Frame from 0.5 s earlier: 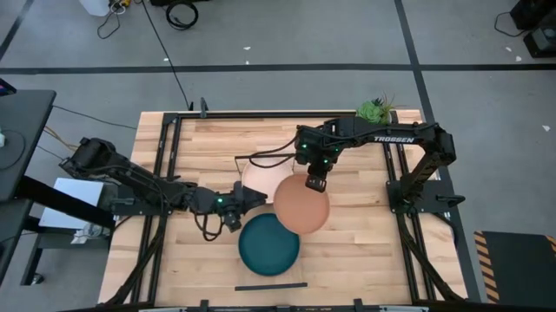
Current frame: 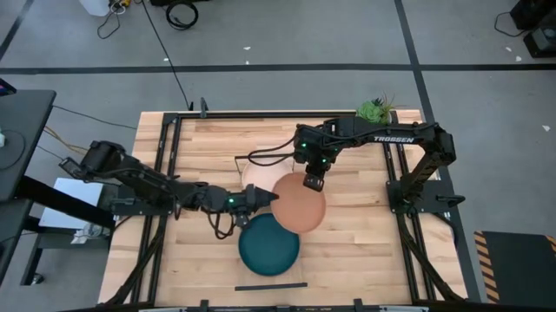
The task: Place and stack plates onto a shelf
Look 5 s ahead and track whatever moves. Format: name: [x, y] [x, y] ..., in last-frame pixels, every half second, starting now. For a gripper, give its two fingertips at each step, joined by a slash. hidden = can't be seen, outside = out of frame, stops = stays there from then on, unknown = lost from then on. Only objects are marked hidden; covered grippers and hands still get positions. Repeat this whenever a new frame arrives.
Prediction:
terracotta plate: [298, 203] [290, 197] [282, 190] [271, 182] [268, 173] [268, 176] stops
robot's left gripper: [278, 198]/[276, 201] [278, 202]/[276, 204] [276, 201]/[275, 203] [261, 189]/[260, 192] [257, 179]/[257, 183] [260, 187]/[258, 195] [252, 187]/[252, 198] [254, 182]/[255, 191] [253, 181]/[253, 190] [251, 181]/[252, 190] [245, 184]/[246, 193]
robot's right gripper: [308, 179]/[308, 179] [306, 178]/[306, 176] [304, 166]/[305, 162] [312, 158]/[313, 154] [313, 166]/[314, 162] [313, 169]/[314, 164] [315, 182]/[315, 177] [300, 193]/[300, 189] [282, 188]/[282, 184] [288, 186]/[288, 182] [293, 184]/[293, 181]

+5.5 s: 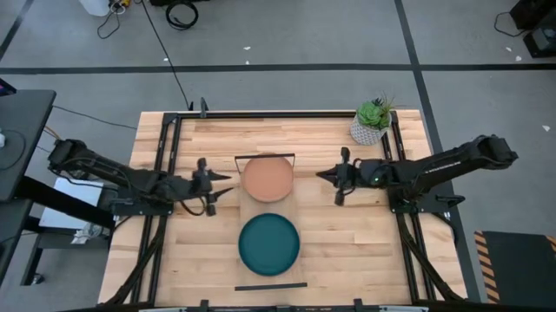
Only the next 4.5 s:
robot's left gripper: [233, 179]/[235, 188] [221, 179]/[222, 184] [217, 180]/[219, 185] [212, 181]/[212, 187] stops
robot's right gripper: [316, 174]/[316, 174] [329, 164]/[329, 164] [338, 165]/[338, 165] [346, 158]/[346, 158] [352, 149]/[352, 149] stops

